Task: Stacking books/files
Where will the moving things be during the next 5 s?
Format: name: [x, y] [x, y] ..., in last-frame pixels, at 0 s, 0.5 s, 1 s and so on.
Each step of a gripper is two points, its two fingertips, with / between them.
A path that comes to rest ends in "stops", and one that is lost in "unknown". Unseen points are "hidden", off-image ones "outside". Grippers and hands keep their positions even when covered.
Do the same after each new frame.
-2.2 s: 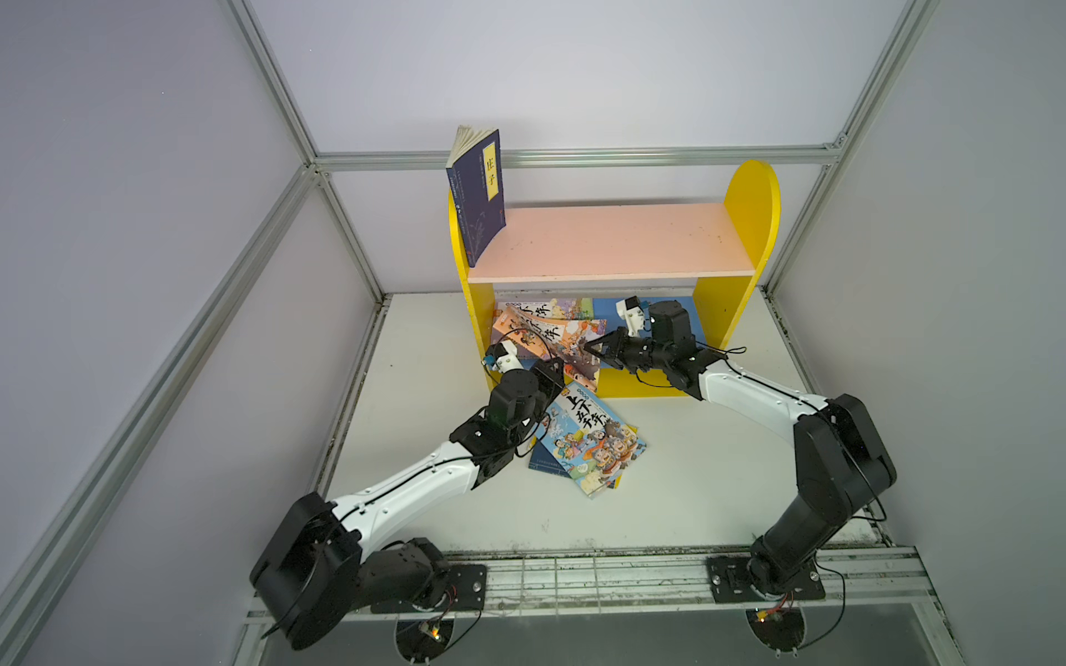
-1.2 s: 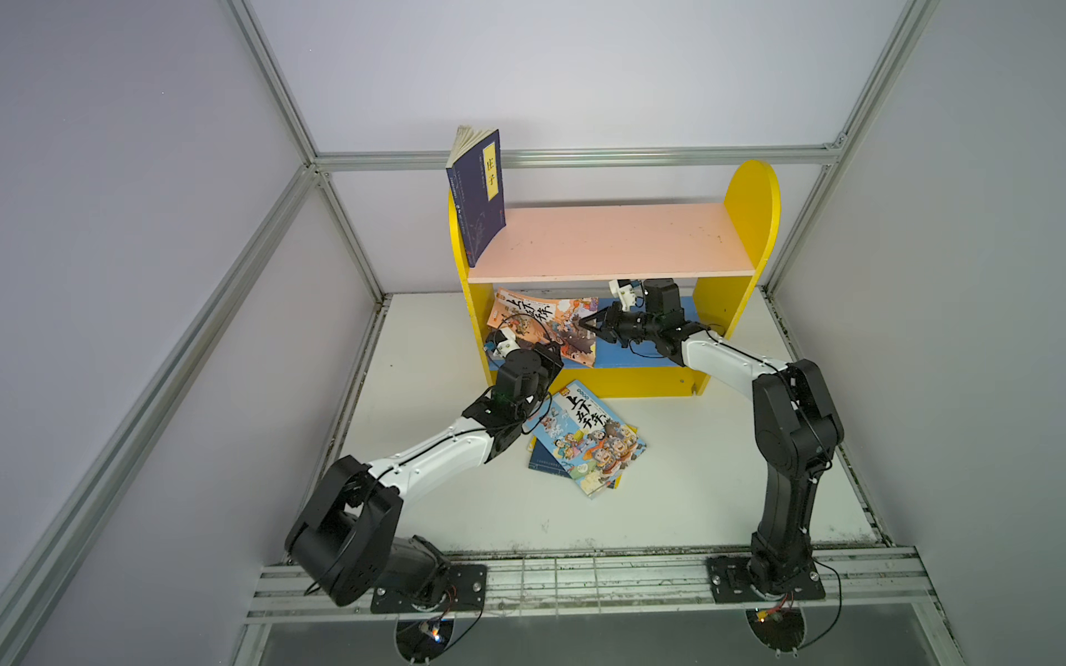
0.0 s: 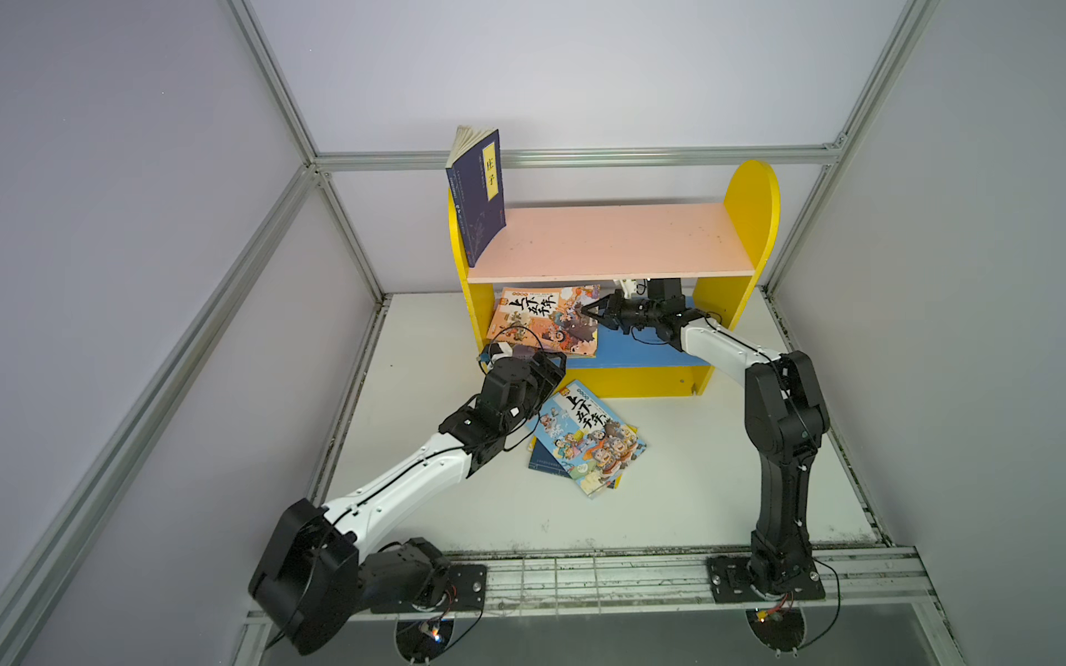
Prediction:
robot's left gripper: [546, 380]/[564, 355] [533, 388]/[553, 364] [527, 393]/[549, 370] [522, 392]/[546, 371] [508, 399]/[534, 378] [492, 407]/[523, 381] stops
robot's right gripper: [587, 309]/[588, 309] [584, 306]/[590, 312] [587, 300]/[608, 314] [596, 316]/[620, 326] [588, 320]/[610, 329] [576, 319]/[598, 327] [573, 316]/[596, 323] [570, 317]/[596, 322] [571, 319]/[597, 323] stops

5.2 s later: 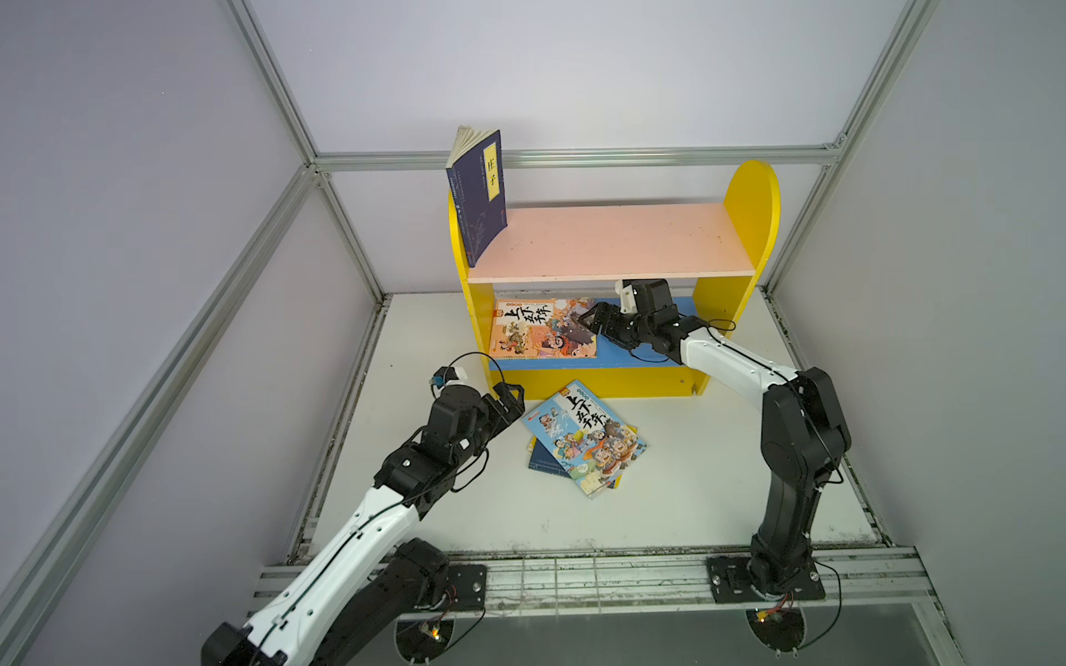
robot's left gripper: [490, 413]/[521, 388] [490, 414]/[522, 389] [491, 414]/[522, 389] [491, 417]/[522, 392] [490, 417]/[522, 392] [490, 417]/[521, 392] [491, 415]/[522, 391] [497, 421]/[529, 398] [508, 435]/[540, 415] [515, 440]/[545, 420] [520, 435]/[541, 412]
robot's right gripper: [584, 317]/[604, 327] [584, 309]/[602, 321] [582, 309]/[599, 322] [581, 307]/[598, 319] [580, 305]/[597, 317] [580, 306]/[597, 318] [577, 307]/[601, 319] [584, 324]/[610, 333] [599, 346]/[629, 351] [627, 380]/[657, 380] [622, 417]/[650, 416]

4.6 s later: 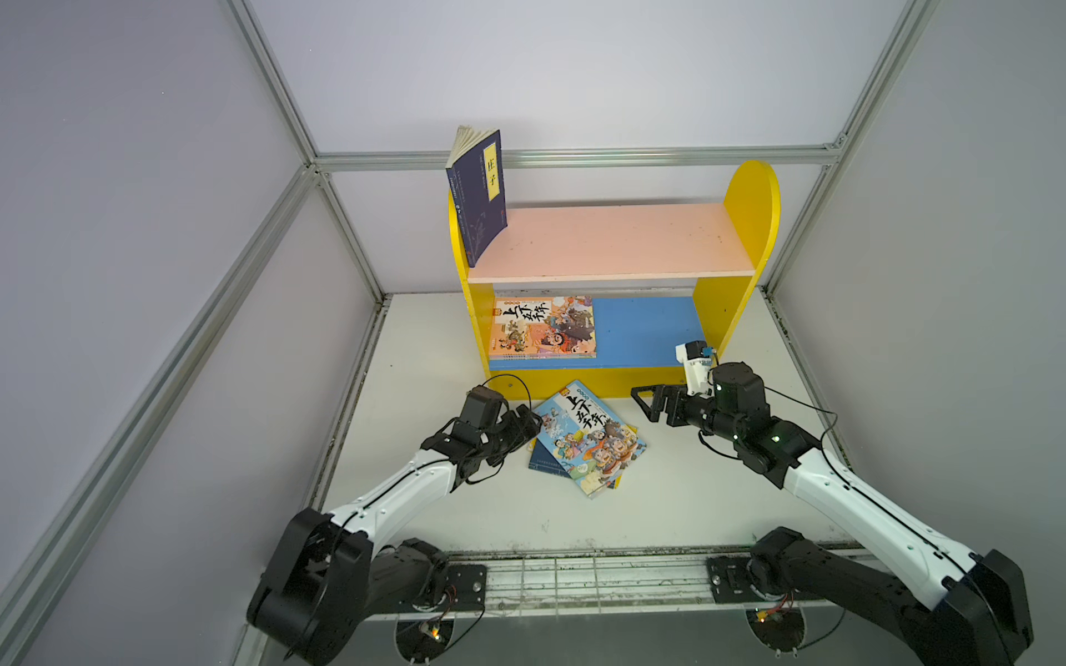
light blue illustrated book: [586, 438] [586, 438] [586, 438] [585, 438] [578, 439] [567, 441] [558, 439] [548, 437] [535, 423] [527, 395] [526, 372]
robot's left gripper: [514, 442]/[542, 420] [521, 433]/[542, 411] [524, 440]/[543, 418] [525, 440]/[545, 419] [526, 440]/[545, 419] [524, 439]/[543, 419] [526, 439]/[538, 426] [529, 428]/[530, 426] [518, 404]/[519, 402] [509, 383]/[509, 380] [505, 364]/[505, 362]
robot's right gripper: [632, 390]/[662, 387] [617, 419]/[644, 419] [606, 421]/[632, 420] [597, 420]/[622, 418] [588, 423]/[613, 420] [578, 430]/[602, 426] [571, 432]/[594, 428] [571, 426]/[601, 422] [599, 409]/[633, 409] [598, 401]/[614, 414] [568, 411]/[577, 430]

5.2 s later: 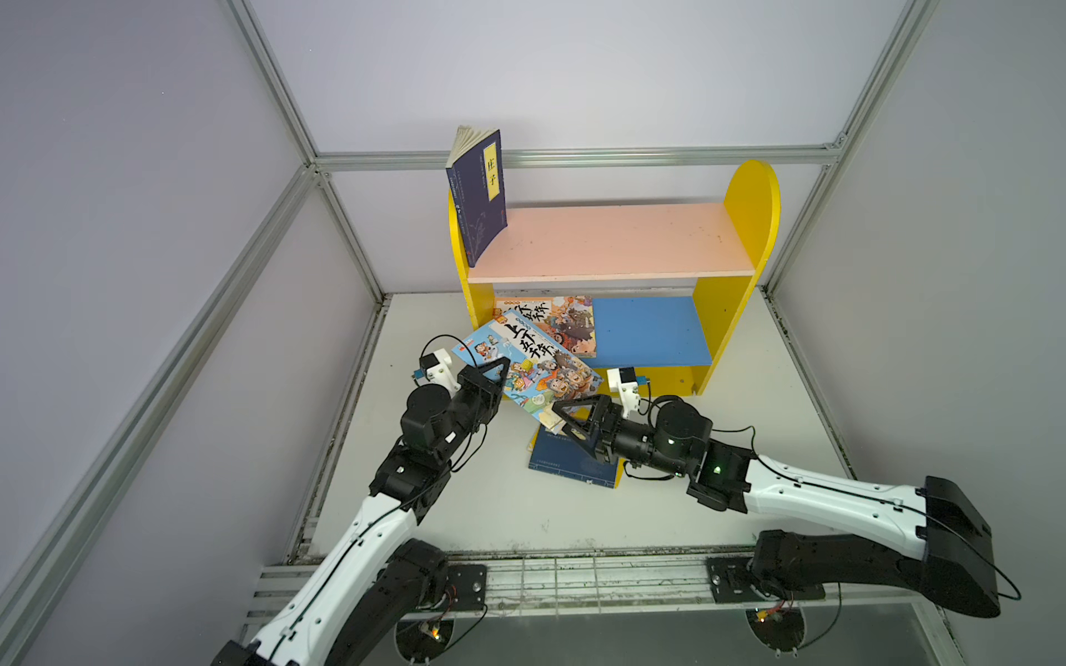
light blue illustrated book: [526, 366] [529, 372] [532, 376] [537, 374] [546, 361] [551, 349] [552, 336] [550, 329] stops
robot's left gripper: [508, 362]/[508, 360] [508, 362]/[508, 360] [509, 370]/[509, 368] [511, 372]/[511, 370] [524, 369]/[524, 367] [533, 357]/[534, 355] [534, 342]/[535, 340] [541, 347]/[544, 339] [542, 366]/[553, 345] [521, 384]/[543, 355] [490, 405]/[524, 380]
robot's right gripper: [554, 406]/[561, 424] [538, 394]/[543, 411] [562, 378]/[568, 393] [572, 379]/[576, 385] [589, 368]/[590, 368] [596, 353]/[597, 354] [595, 334]/[596, 335] [596, 322]/[596, 323] [594, 318]/[594, 319] [588, 314]/[592, 317] [586, 314]/[599, 320]

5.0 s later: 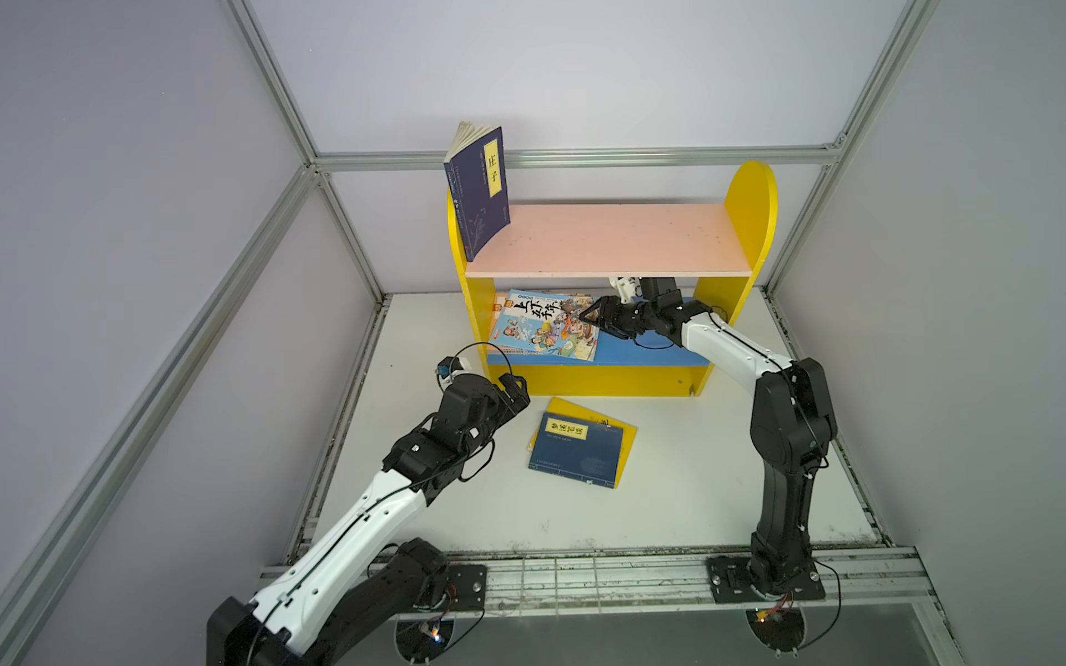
robot's left gripper: [490, 405]/[524, 380] [477, 405]/[514, 381] [464, 413]/[499, 387] [465, 419]/[500, 393] [464, 422]/[498, 396] stops

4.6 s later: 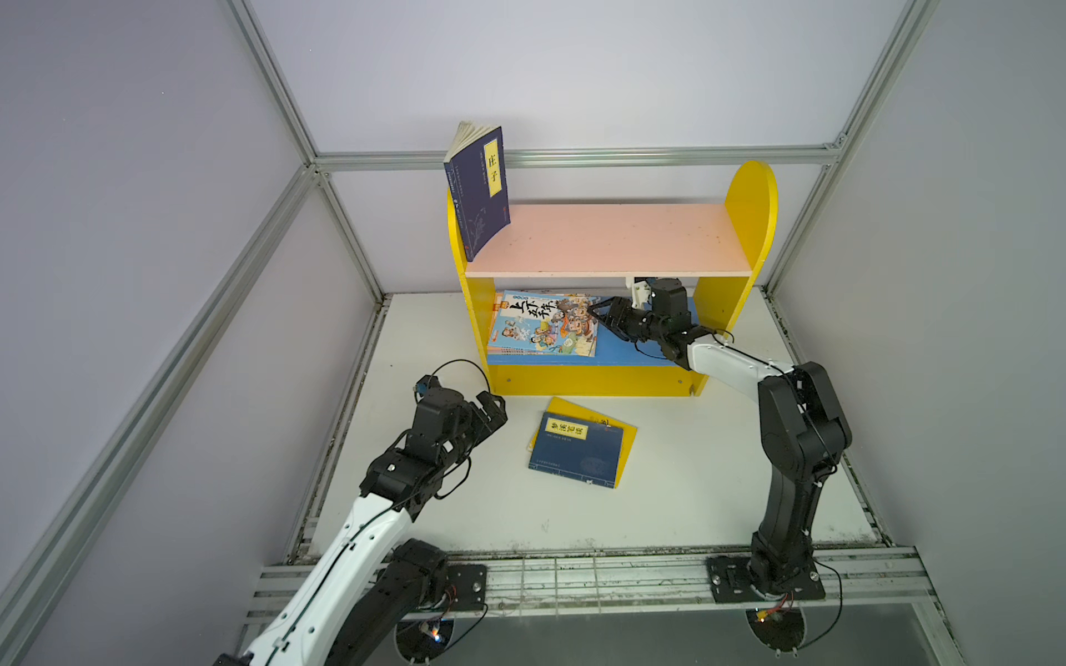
robot's left gripper: [469, 427]/[502, 400] [469, 427]/[502, 401] [469, 427]/[502, 401] [474, 418]/[507, 393] [495, 387]/[533, 372] [503, 378]/[543, 372] [506, 371]/[547, 369] [512, 366]/[553, 365] stops
robot's right gripper: [594, 307]/[604, 315] [590, 306]/[600, 313] [588, 305]/[598, 312] [589, 309]/[611, 320] [595, 343]/[621, 348] [610, 353]/[638, 354] [616, 356]/[645, 358] stops

